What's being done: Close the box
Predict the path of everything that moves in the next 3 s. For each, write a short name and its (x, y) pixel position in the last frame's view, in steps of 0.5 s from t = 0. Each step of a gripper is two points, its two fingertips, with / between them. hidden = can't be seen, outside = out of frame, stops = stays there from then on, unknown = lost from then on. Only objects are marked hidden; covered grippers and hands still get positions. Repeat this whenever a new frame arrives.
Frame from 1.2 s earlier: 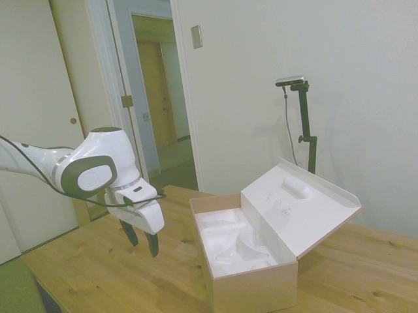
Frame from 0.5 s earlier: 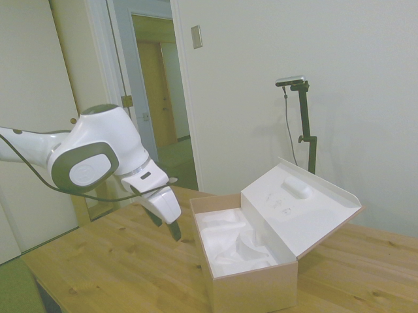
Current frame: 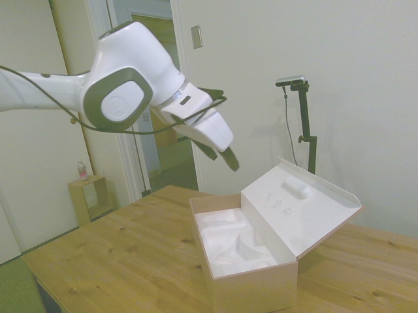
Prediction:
gripper: (236, 168)/(216, 159) (308, 152)/(284, 143) (388, 155)/(354, 145) (383, 172)/(353, 160) (365, 189)/(341, 175) (360, 203)/(337, 187) (351, 197)/(327, 180)

